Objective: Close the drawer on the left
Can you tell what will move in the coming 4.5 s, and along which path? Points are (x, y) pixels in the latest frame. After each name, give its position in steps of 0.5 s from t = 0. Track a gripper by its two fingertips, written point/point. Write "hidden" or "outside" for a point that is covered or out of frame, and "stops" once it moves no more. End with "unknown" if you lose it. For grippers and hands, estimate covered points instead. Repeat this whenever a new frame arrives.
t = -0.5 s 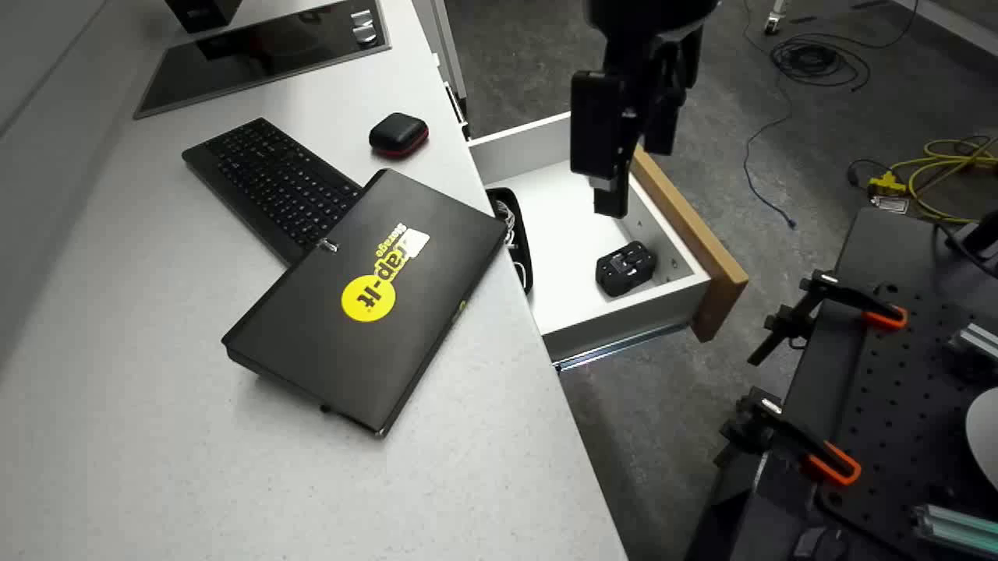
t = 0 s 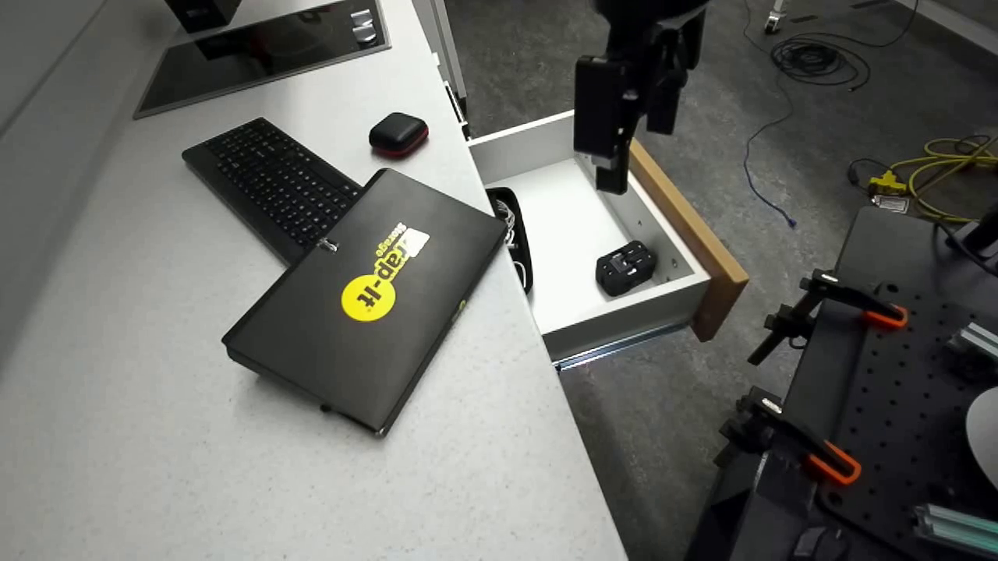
white drawer with wooden front: (589, 229) (589, 229) (589, 229) (589, 229) (589, 229) (578, 232) (545, 241) (511, 250) (496, 256) hidden
black plastic mounting block: (625, 268) (625, 268) (625, 268) (625, 268) (625, 268) (612, 272) (570, 286) (525, 300) (511, 304) hidden
black robot gripper: (611, 189)/(660, 129) (660, 143)/(713, 97) (708, 98)/(766, 65) (700, 107)/(759, 78) (691, 129)/(748, 106) (625, 161)/(680, 146) (587, 182)/(639, 169) (557, 198)/(606, 181) (540, 204)/(589, 193) (500, 219)/(549, 211)

